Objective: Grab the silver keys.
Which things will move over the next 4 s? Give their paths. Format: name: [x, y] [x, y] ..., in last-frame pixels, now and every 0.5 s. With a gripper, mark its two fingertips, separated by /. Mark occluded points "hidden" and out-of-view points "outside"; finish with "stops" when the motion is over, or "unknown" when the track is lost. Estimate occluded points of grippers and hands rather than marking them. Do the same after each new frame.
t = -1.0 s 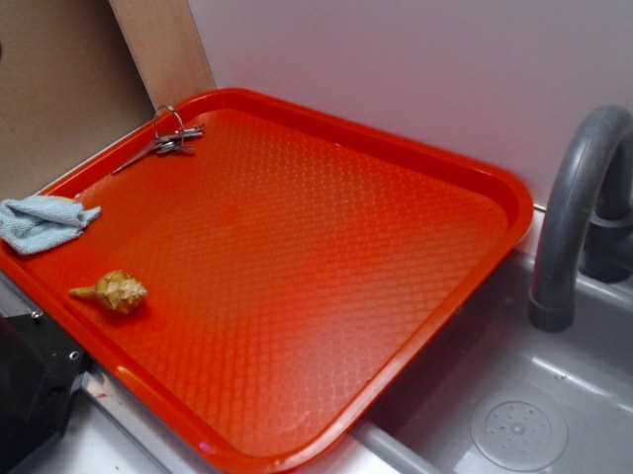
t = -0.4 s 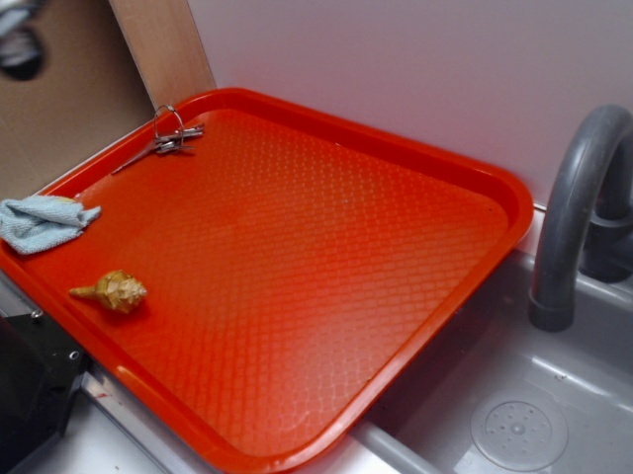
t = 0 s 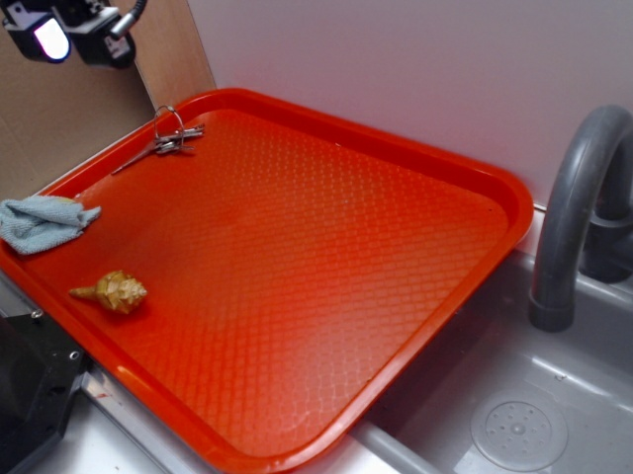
silver keys on a ring: [169, 139] [169, 139] [169, 139] [169, 139] [169, 139] [169, 139] [169, 139] [172, 113] [165, 43]
robot's right gripper: [54, 55]/[106, 60] [105, 65]/[165, 62] [104, 66]/[170, 54] [93, 98]/[153, 69] [113, 124]/[170, 101] [130, 141]/[184, 122] [150, 137]/[175, 128] [147, 96]/[165, 93] [141, 7]/[157, 5]

